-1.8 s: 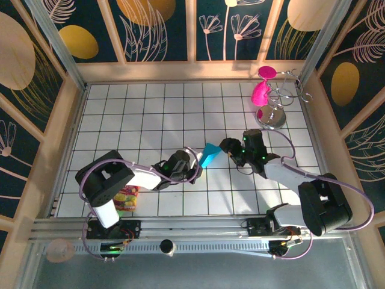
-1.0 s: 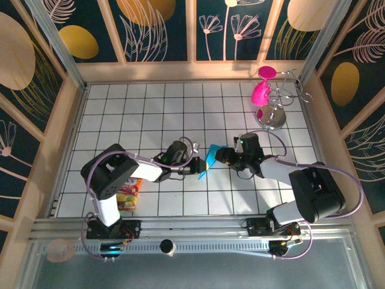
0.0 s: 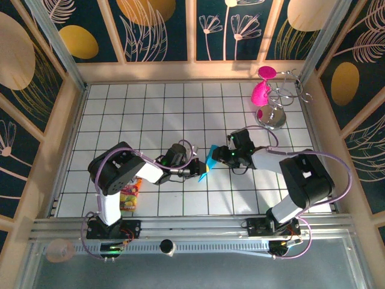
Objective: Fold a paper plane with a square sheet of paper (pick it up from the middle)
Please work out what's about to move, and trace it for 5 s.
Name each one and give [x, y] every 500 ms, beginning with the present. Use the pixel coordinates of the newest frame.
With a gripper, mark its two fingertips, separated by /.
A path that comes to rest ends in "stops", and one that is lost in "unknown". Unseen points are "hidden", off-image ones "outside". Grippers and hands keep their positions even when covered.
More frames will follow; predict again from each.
robot's left gripper: [208, 170]/[208, 170] [206, 170]/[207, 170] [202, 171]/[205, 170] [201, 172]/[202, 172] [201, 172]/[202, 172] [201, 172]/[201, 172] [201, 172]/[202, 172] [196, 169]/[201, 167] [197, 171]/[203, 170] [197, 173]/[201, 172] [197, 173]/[199, 173]

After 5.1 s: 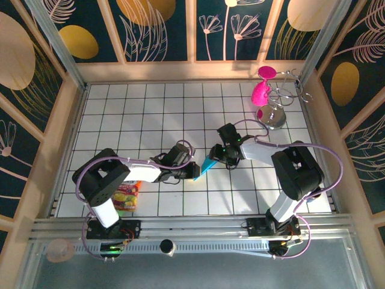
robot's left gripper: [197, 173]/[199, 173] [197, 173]/[199, 173] [197, 173]/[199, 173] [197, 173]/[198, 172] [197, 173]/[198, 172] [197, 172]/[198, 172] [195, 170]/[197, 170] [204, 164]/[204, 164] [205, 166]/[205, 166] [203, 168]/[203, 168] [199, 172]/[199, 172]
robot's right gripper: [212, 159]/[221, 162] [215, 148]/[224, 152] [203, 155]/[207, 156] [204, 158]/[207, 159] [206, 157]/[209, 158] [208, 159]/[211, 160] [207, 159]/[210, 160] [207, 158]/[210, 159] stops

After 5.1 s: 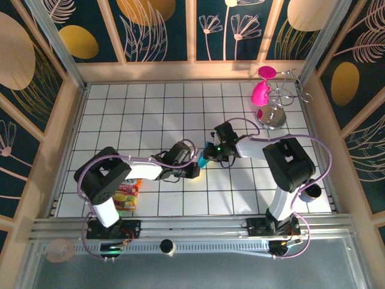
robot's left gripper: [199, 172]/[199, 172] [189, 179]/[189, 179] [199, 165]/[199, 165] [198, 168]/[198, 168] [198, 168]/[198, 168] [198, 168]/[198, 168] [203, 158]/[203, 158] [199, 162]/[199, 162] stops
robot's right gripper: [205, 157]/[207, 158] [204, 157]/[206, 158] [203, 157]/[205, 157] [206, 143]/[215, 145] [210, 148]/[220, 149] [209, 150]/[219, 150] [209, 151]/[219, 150] [209, 150]/[219, 150] [215, 144]/[222, 145] [205, 155]/[205, 155] [207, 155]/[207, 155]

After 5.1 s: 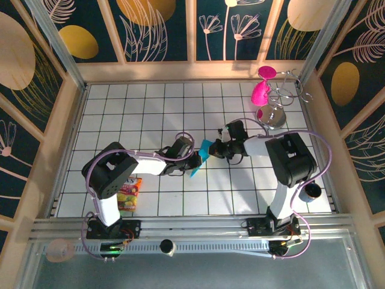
robot's left gripper: [199, 162]/[199, 162] [199, 162]/[199, 162] [199, 161]/[199, 161] [201, 160]/[201, 160] [201, 163]/[201, 163] [193, 174]/[193, 174] [181, 161]/[185, 161] [160, 157]/[174, 153] stops
robot's right gripper: [209, 152]/[209, 153] [219, 139]/[219, 139] [205, 145]/[206, 145] [204, 151]/[204, 151] [203, 151]/[203, 151] [203, 151]/[203, 151] [201, 145]/[206, 146] [197, 147]/[208, 149] [202, 148]/[209, 151] [206, 151]/[210, 153] [209, 151]/[210, 151]

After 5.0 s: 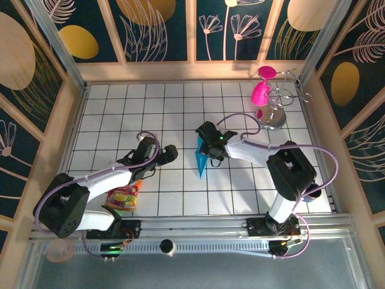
blue paper plane: [203, 154] [183, 138] [186, 148] [189, 158] [189, 158] [190, 154] [190, 155] stops
robot's left gripper: [157, 156]/[173, 150] [149, 155]/[163, 146] [164, 156]/[171, 151] [174, 158]/[179, 155] [179, 160]/[182, 158] stops
robot's right gripper: [209, 151]/[210, 151] [192, 136]/[192, 136] [194, 150]/[194, 150] [196, 155]/[196, 155] [195, 156]/[195, 156] [200, 153]/[200, 153] [204, 154]/[204, 154] [196, 153]/[201, 154] [186, 162]/[193, 162] [183, 165]/[193, 164] [186, 164]/[194, 163]

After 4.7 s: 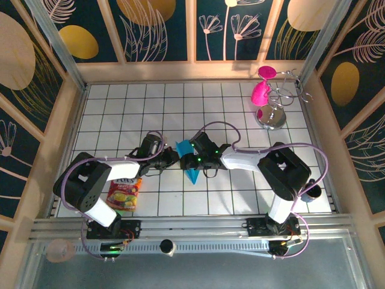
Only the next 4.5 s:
blue paper plane: [191, 157] [194, 157] [198, 153] [202, 132] [202, 127] [201, 127] [200, 123] stops
robot's left gripper: [179, 158]/[179, 158] [178, 159]/[180, 157] [164, 156]/[175, 151] [152, 156]/[169, 148] [151, 157]/[168, 149] [151, 160]/[169, 152] [151, 160]/[169, 152] [151, 160]/[169, 152] [152, 155]/[169, 147] [137, 140]/[156, 131]
robot's right gripper: [182, 165]/[193, 164] [190, 163]/[195, 163] [196, 159]/[198, 159] [202, 135]/[203, 135] [200, 132]/[205, 132] [200, 133]/[207, 133] [198, 128]/[206, 129] [197, 124]/[206, 126] [198, 123]/[208, 125] [204, 115]/[219, 118]

